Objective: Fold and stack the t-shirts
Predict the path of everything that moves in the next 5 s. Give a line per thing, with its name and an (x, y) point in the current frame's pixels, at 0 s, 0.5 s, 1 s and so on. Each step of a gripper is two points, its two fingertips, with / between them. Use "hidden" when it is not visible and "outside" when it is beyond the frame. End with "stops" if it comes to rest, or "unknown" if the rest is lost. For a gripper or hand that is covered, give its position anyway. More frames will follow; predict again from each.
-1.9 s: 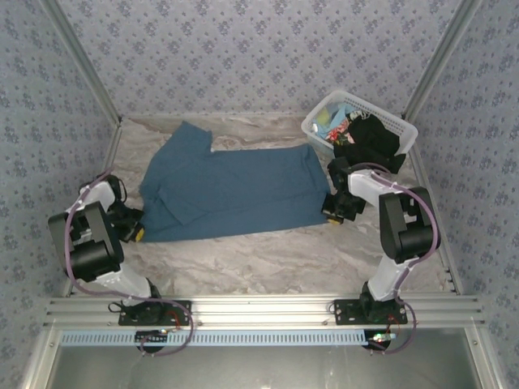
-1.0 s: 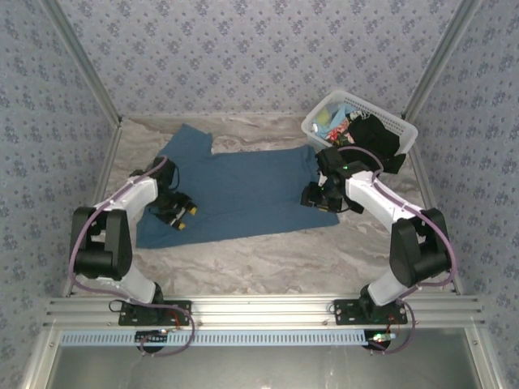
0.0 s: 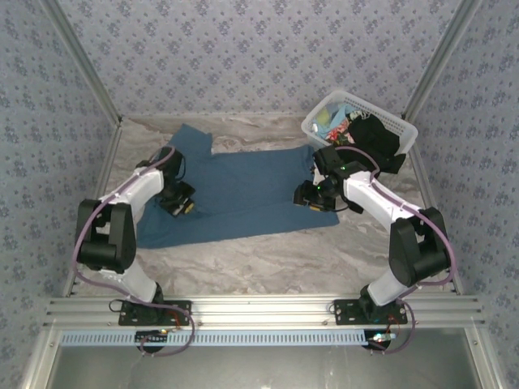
blue t-shirt: (227, 191) (227, 191) (227, 191) (225, 196) (226, 203) (227, 212) (228, 216) stops
robot's left gripper: (188, 210)/(189, 209) (207, 194)/(207, 193) (172, 204)/(177, 200) (160, 228)/(162, 226) (151, 241)/(152, 238) (141, 198)/(147, 190) (178, 140)/(185, 134) (185, 140)/(193, 133) (185, 148)/(192, 142) (184, 153)/(185, 153) (182, 143)/(183, 142)
robot's right gripper: (297, 203)/(310, 207) (298, 202)/(311, 207) (309, 202)/(321, 207) (315, 212)/(326, 216) (311, 243)/(323, 246) (314, 209)/(329, 214) (315, 171)/(330, 175) (319, 170)/(333, 175) (320, 170)/(334, 175) (318, 170)/(331, 175) (320, 178)/(332, 181)

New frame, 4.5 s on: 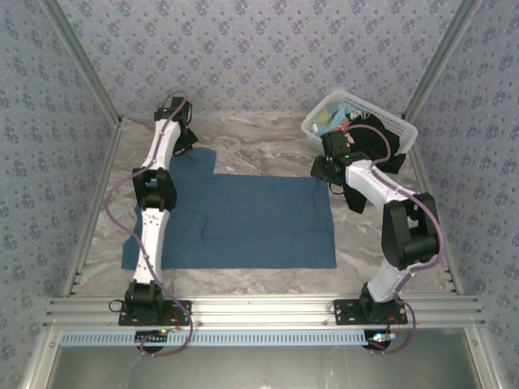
blue t-shirt: (228, 217) (228, 217) (229, 216) (230, 216) (233, 223) (234, 231) (230, 235) stops
robot's left gripper: (185, 153)/(185, 153) (183, 145)/(183, 145) (183, 137)/(183, 137) (182, 144)/(183, 143) (159, 175)/(160, 175) (141, 205)/(142, 205) (133, 224)/(134, 224) (141, 248)/(141, 248) (143, 251)/(143, 251) (144, 242)/(152, 234) (138, 211)/(146, 202)
robot's right gripper: (318, 170)/(332, 175) (319, 178)/(331, 182) (323, 179)/(330, 181) (326, 178)/(327, 178) (323, 174)/(324, 174) (330, 199)/(331, 199) (329, 216)/(330, 216) (334, 223)/(334, 223) (333, 225)/(339, 225) (333, 222)/(342, 224) (323, 213)/(330, 216)

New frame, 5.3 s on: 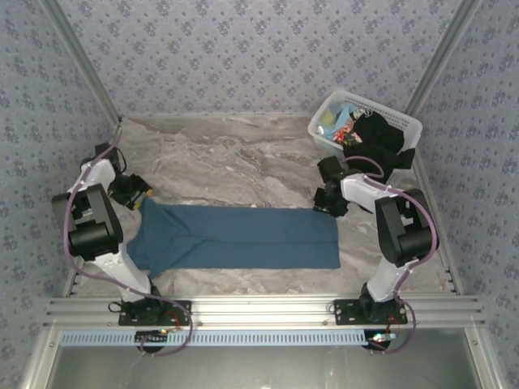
blue t-shirt: (230, 237) (231, 237) (232, 237) (233, 237) (233, 237) (249, 222) (265, 208) stops
robot's left gripper: (140, 204)/(148, 195) (143, 204)/(144, 203) (133, 218)/(140, 212) (148, 242)/(156, 232) (165, 237)/(171, 229) (190, 225)/(196, 218) (194, 209)/(204, 202) (200, 223)/(212, 221) (186, 242)/(199, 238) (194, 245)/(194, 244) (200, 242)/(201, 242)
robot's right gripper: (319, 209)/(328, 212) (321, 208)/(328, 210) (323, 208)/(330, 210) (306, 202)/(318, 204) (271, 209)/(279, 210) (294, 192)/(301, 194) (299, 186)/(309, 188) (298, 191)/(309, 193) (297, 192)/(308, 194) stops

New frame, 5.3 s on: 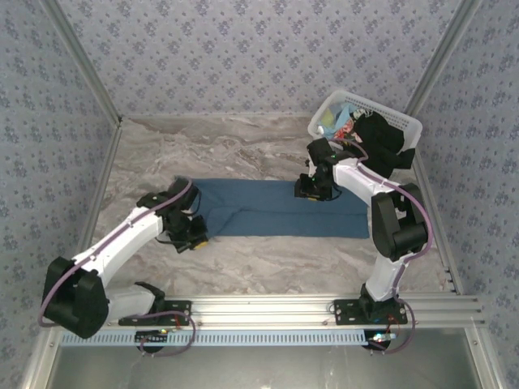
robot's left gripper: (203, 244)/(203, 244) (205, 248)/(206, 248) (198, 240)/(209, 233) (211, 217)/(219, 211) (227, 218)/(227, 218) (240, 235)/(250, 232) (184, 224)/(193, 218) (186, 228)/(191, 225) (190, 220)/(190, 220) (190, 227)/(196, 224) (193, 229)/(196, 228)
robot's right gripper: (299, 196)/(309, 197) (299, 196)/(309, 198) (298, 196)/(309, 198) (296, 193)/(308, 195) (297, 195)/(308, 197) (294, 195)/(306, 197) (270, 196)/(280, 196) (265, 197)/(275, 197) stops

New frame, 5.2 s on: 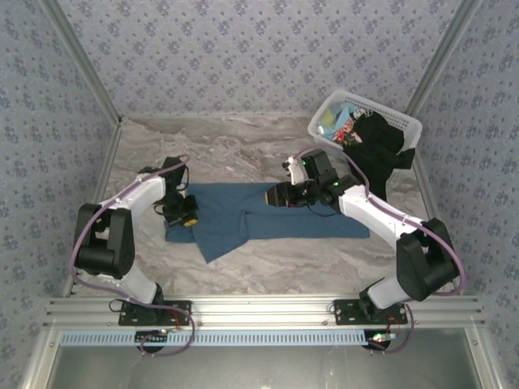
blue t-shirt: (263, 214) (263, 212) (265, 211) (265, 211) (265, 211) (266, 213) (267, 214) (267, 215) (267, 215) (265, 205) (268, 199)
robot's left gripper: (193, 223)/(193, 223) (192, 213)/(193, 212) (189, 192)/(190, 192) (177, 193)/(186, 191) (222, 211)/(223, 211) (229, 221)/(229, 221) (237, 225)/(237, 225) (243, 226)/(244, 226) (211, 228)/(211, 228) (206, 188)/(207, 188) (242, 150)/(242, 150)
robot's right gripper: (266, 199)/(276, 199) (267, 199)/(276, 199) (271, 199)/(280, 199) (272, 200)/(282, 200) (278, 199)/(287, 200) (281, 198)/(291, 199) (281, 200)/(291, 201) (298, 202)/(308, 204) (329, 206)/(339, 208) (318, 225)/(328, 227) (269, 244)/(278, 250)

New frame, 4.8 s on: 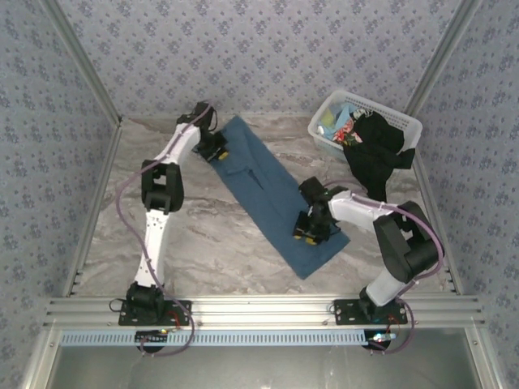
blue t-shirt: (271, 199) (262, 199) (264, 200) (264, 200) (264, 201) (264, 201) (264, 202) (264, 202) (263, 199) (261, 190) (260, 180)
robot's left gripper: (224, 157)/(225, 156) (245, 147)/(249, 143) (236, 166)/(245, 162) (243, 282)/(256, 279) (243, 283)/(256, 280) (235, 281)/(249, 279) (239, 284)/(244, 284) (242, 284)/(243, 284) (241, 283)/(241, 283) (240, 243)/(240, 243) (238, 188)/(238, 188)
robot's right gripper: (298, 238)/(308, 242) (250, 238)/(260, 246) (302, 221)/(316, 230) (303, 255)/(319, 256) (305, 254)/(320, 255) (304, 258)/(320, 259) (301, 262)/(317, 263) (295, 274)/(309, 275) (300, 276)/(302, 276) (288, 239)/(288, 239) (285, 185)/(285, 185)

